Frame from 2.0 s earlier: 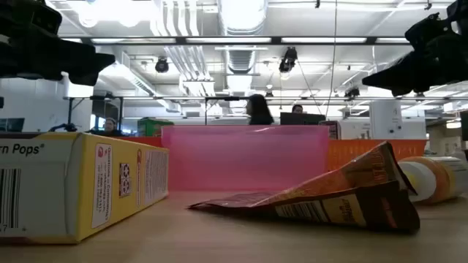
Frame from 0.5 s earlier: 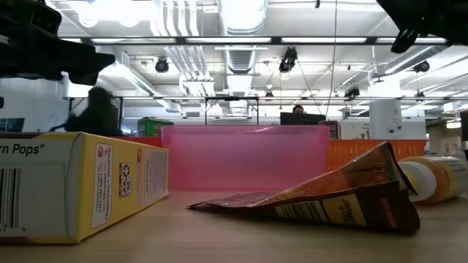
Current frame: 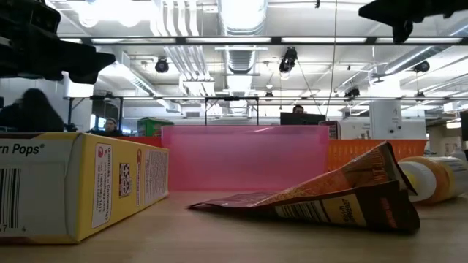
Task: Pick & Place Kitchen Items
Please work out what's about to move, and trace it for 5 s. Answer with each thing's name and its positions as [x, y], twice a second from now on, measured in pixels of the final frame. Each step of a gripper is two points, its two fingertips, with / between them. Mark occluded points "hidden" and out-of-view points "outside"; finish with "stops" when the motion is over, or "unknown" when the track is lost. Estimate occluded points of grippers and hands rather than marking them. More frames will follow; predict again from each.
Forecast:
robot's left gripper: [115, 73]/[96, 67] [116, 63]/[99, 44] [116, 60]/[98, 39] [115, 60]/[99, 37] [121, 57]/[109, 36] [124, 61]/[117, 43] stops
robot's right gripper: [356, 15]/[355, 16] [340, 32]/[346, 39] [332, 48]/[343, 52] [387, 73]/[384, 71] [387, 110]/[378, 109] [390, 136]/[381, 135] [384, 150]/[376, 149] [376, 157]/[370, 155] [374, 157]/[365, 155] [367, 154]/[358, 152] [367, 159]/[361, 158]

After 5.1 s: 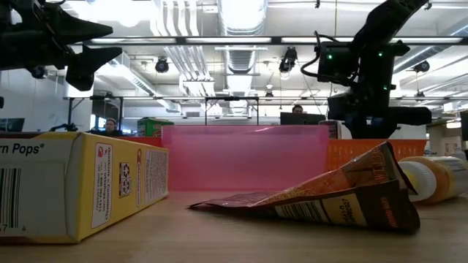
small red sauce bottle: hidden hidden hidden hidden hidden [321, 88] [335, 105] [350, 122] [375, 132] [345, 89] [298, 8]
robot's left gripper: [124, 62]/[117, 44] [124, 62]/[117, 44] [124, 62]/[117, 45] [124, 63]/[117, 46] [124, 63]/[117, 45] [124, 63]/[117, 44] [124, 62]/[116, 43] [124, 63]/[116, 44] [124, 63]/[116, 45] [124, 60]/[116, 41] [127, 38]/[115, 16]
robot's right gripper: [368, 161]/[362, 159] [366, 165]/[356, 161] [367, 177]/[359, 174] [361, 163]/[357, 162] [340, 113]/[337, 113] [290, 43]/[288, 46] [296, 58]/[294, 61] [340, 110]/[337, 113] [366, 123]/[364, 126] [328, 73]/[325, 77] outside

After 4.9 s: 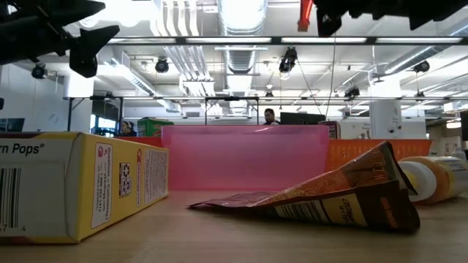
small red sauce bottle: [306, 11] [282, 3] hidden hidden hidden hidden hidden hidden hidden [198, 1] [198, 18]
robot's left gripper: [125, 41]/[113, 21] [144, 25]/outside [157, 28]/outside [170, 17]/outside [184, 14]/outside [204, 5]/outside outside outside outside [203, 2]/outside [202, 26]/[200, 17]
robot's right gripper: outside outside outside outside outside outside outside outside outside [223, 16]/[215, 12] outside

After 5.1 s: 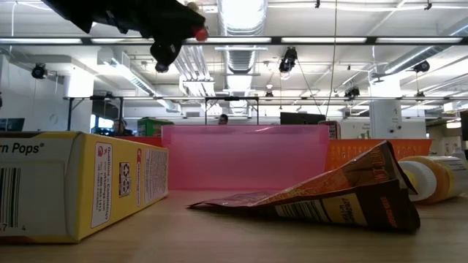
small red sauce bottle: [197, 24] [228, 33] [246, 40] [249, 38] [251, 34] [252, 37] [253, 34] [254, 32] [259, 41] [269, 53] [292, 83]
robot's left gripper: [205, 31]/[203, 24] [235, 42]/[235, 38] [250, 47]/[251, 43] [251, 45]/[254, 42] [253, 43]/[255, 39] [255, 41]/[257, 36] [254, 40]/[257, 36] [256, 36]/[259, 31] [256, 37]/[258, 33] [236, 55]/[240, 49] [206, 58]/[212, 52]
robot's right gripper: outside outside/[243, 9] [248, 1]/[245, 14] [248, 5]/[246, 14] [247, 2]/[244, 12] [243, 13]/[241, 19] [245, 15]/[243, 22] [245, 16]/[243, 22] [244, 18]/[244, 20] [262, 34]/[261, 36] [293, 71]/[292, 73]

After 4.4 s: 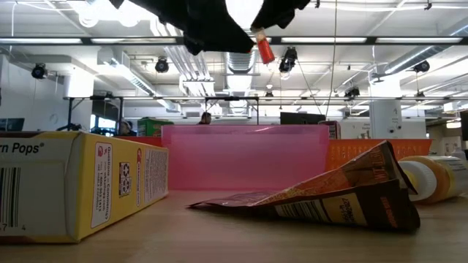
small red sauce bottle: [264, 47] [287, 77] [310, 106] [322, 123] [329, 134] hidden hidden hidden hidden hidden hidden
robot's left gripper: [244, 52]/[247, 47] [208, 62]/[214, 57] [203, 51]/[211, 44] stops
robot's right gripper: [257, 30]/[256, 32] [288, 67]/[287, 69] [305, 88]/[304, 89] [317, 109]/[316, 110] [323, 118]/[323, 119] [314, 132]/[313, 132] [308, 139]/[308, 138] [307, 141]/[307, 140] [308, 142]/[308, 141] [307, 139]/[307, 139] [293, 64]/[293, 69]

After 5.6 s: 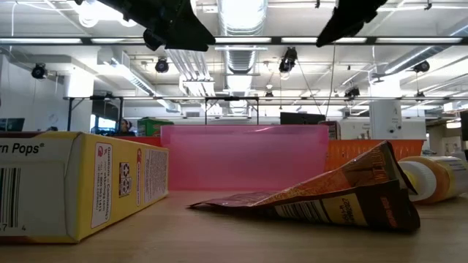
green box: [155, 134] [155, 134] [155, 134] [155, 134] [155, 134] [155, 134] [155, 134] [155, 134] [156, 134] [158, 133] [165, 122]
robot's left gripper: [205, 49]/[212, 43] [205, 49]/[212, 43] [197, 63]/[204, 58] [185, 60]/[192, 60] [153, 79]/[164, 80] [144, 100]/[157, 100] [140, 113]/[152, 115] [140, 123]/[151, 126] [143, 132]/[154, 136] [145, 132]/[152, 135] [168, 105]/[175, 104]
robot's right gripper: [320, 44]/[319, 47] [327, 56]/[326, 57] [322, 76]/[323, 77] [330, 96]/[330, 96] [315, 84]/[316, 86] [316, 80]/[317, 82] [316, 80]/[317, 82] [316, 83]/[317, 84] stops

